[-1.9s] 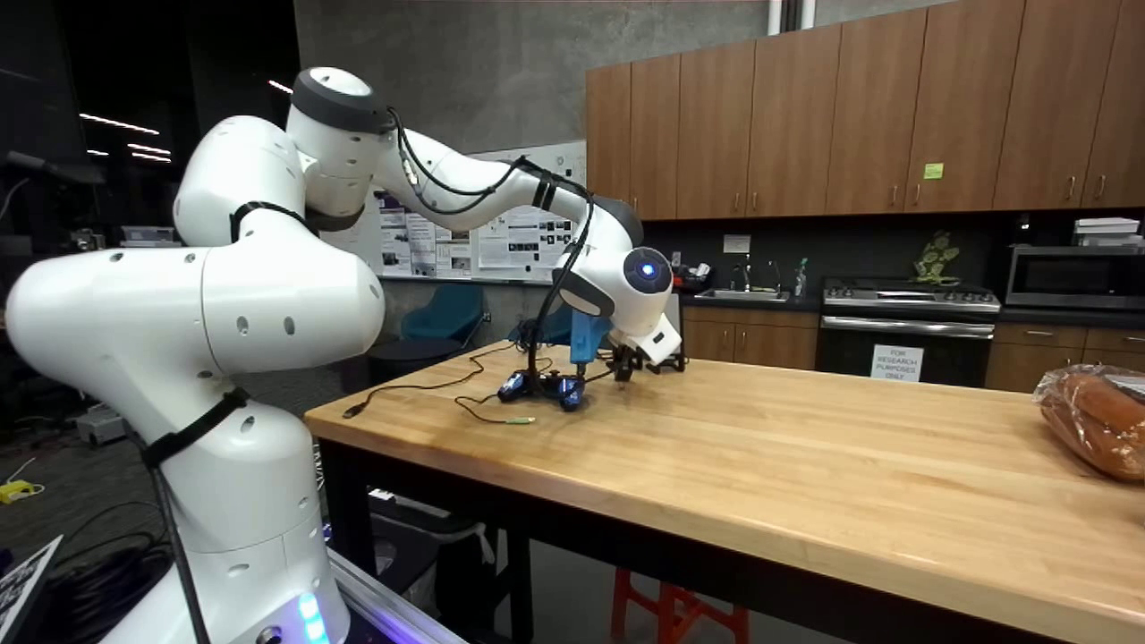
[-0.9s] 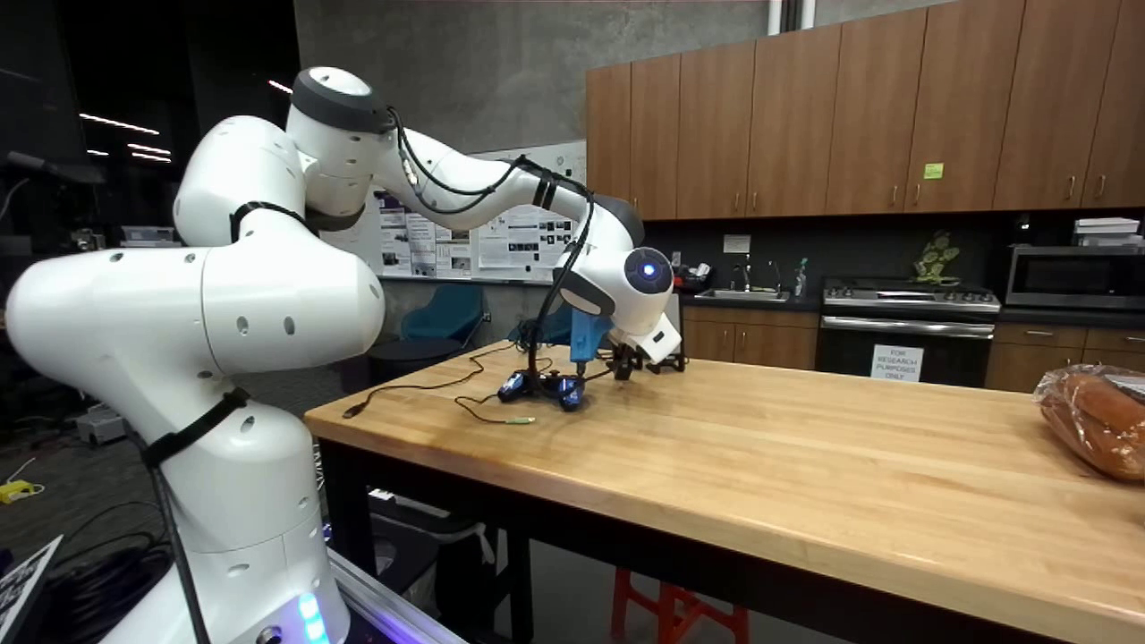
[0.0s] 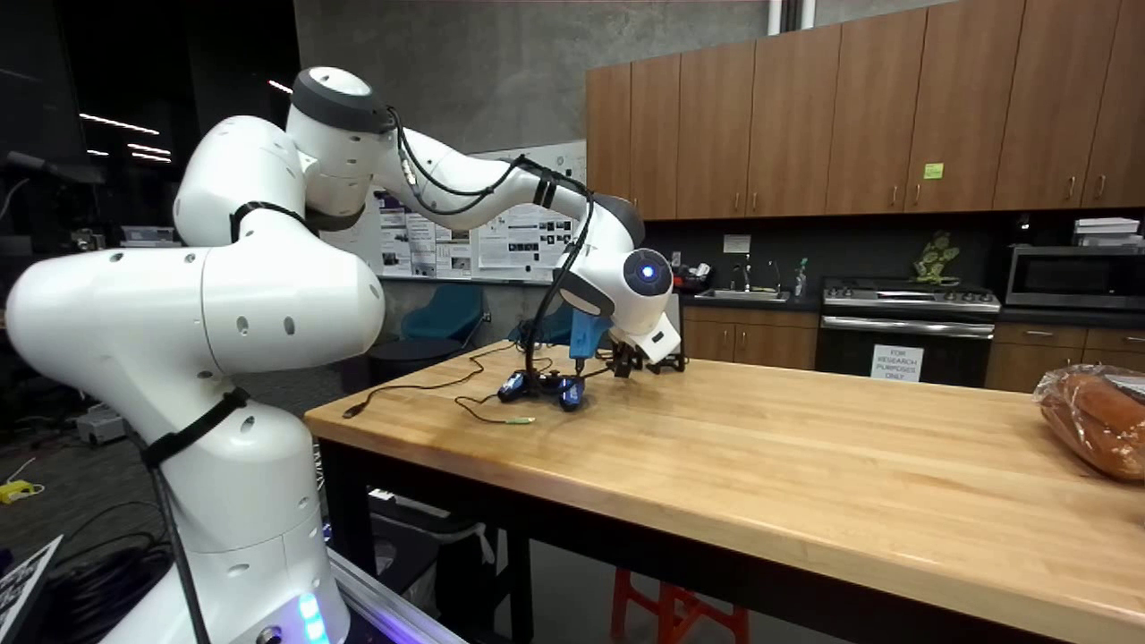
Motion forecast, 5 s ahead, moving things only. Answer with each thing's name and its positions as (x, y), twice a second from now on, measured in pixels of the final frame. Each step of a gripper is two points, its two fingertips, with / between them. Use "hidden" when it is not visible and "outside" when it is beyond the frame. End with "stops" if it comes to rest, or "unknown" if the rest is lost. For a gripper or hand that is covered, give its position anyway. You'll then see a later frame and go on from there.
gripper: (618, 367)/(620, 328) (616, 364)/(619, 332) (616, 361)/(618, 336) (625, 361)/(627, 330) (631, 363)/(633, 339) (630, 360)/(631, 346) (629, 355)/(630, 352) (626, 365)/(627, 345) stops

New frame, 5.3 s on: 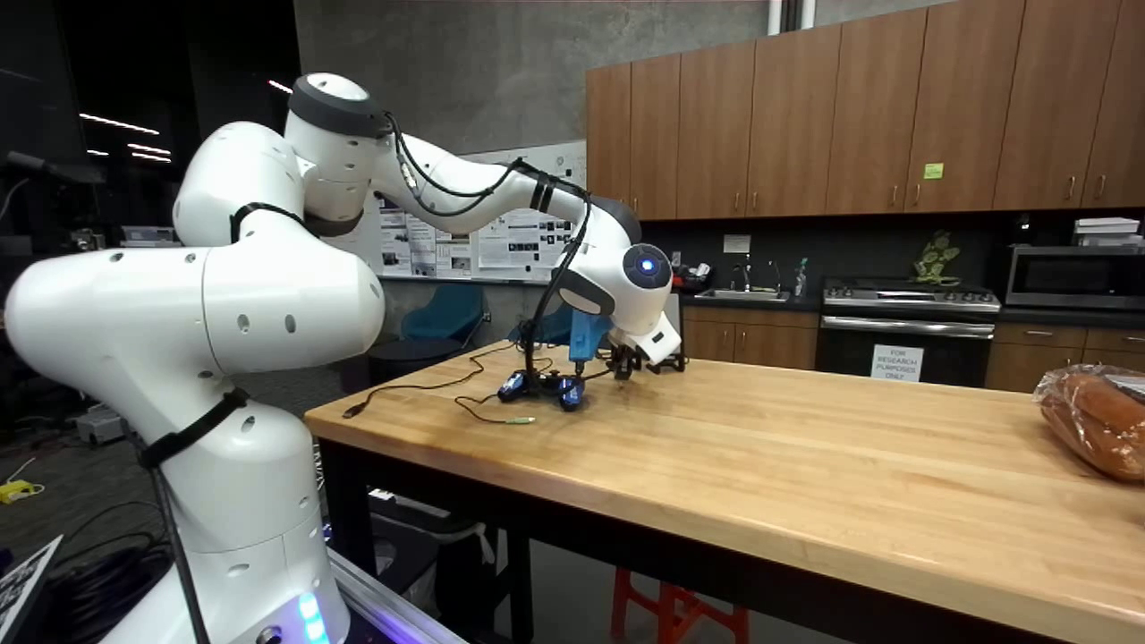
gripper: (617, 372)/(618, 343) (615, 370)/(616, 344) (614, 363)/(614, 351) (614, 361)/(614, 350) stops

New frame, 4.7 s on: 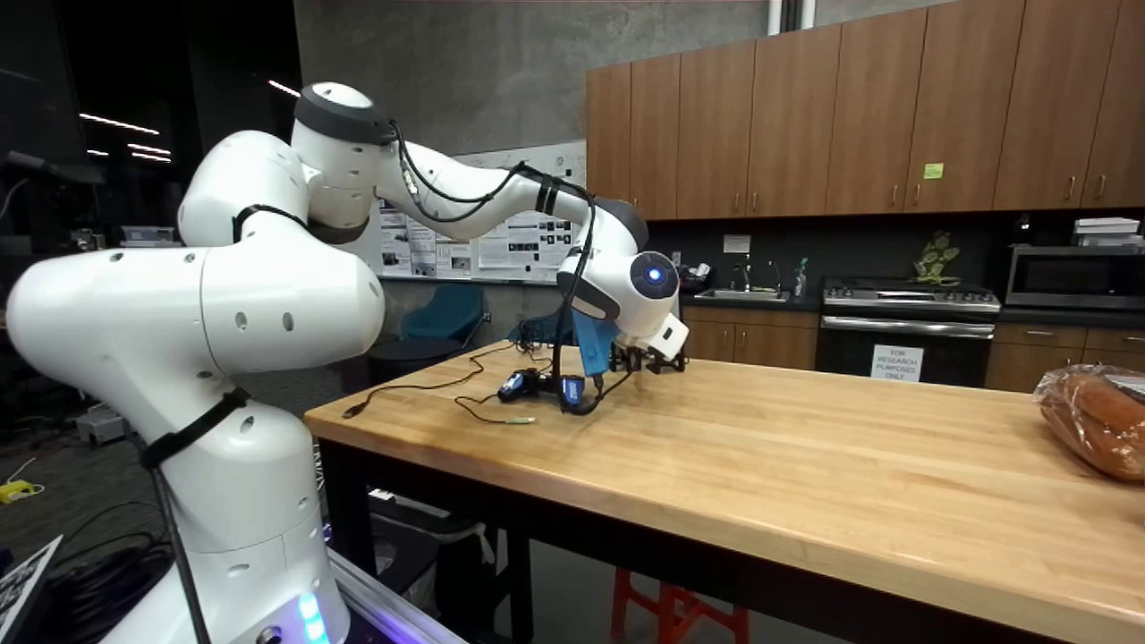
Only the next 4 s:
gripper: (618, 353)/(618, 353) (619, 353)/(619, 353) (620, 350)/(620, 349) (622, 345)/(622, 345) (623, 348)/(623, 348) (621, 361)/(621, 361) (604, 373)/(604, 373) (587, 377)/(587, 377) (571, 374)/(570, 372)

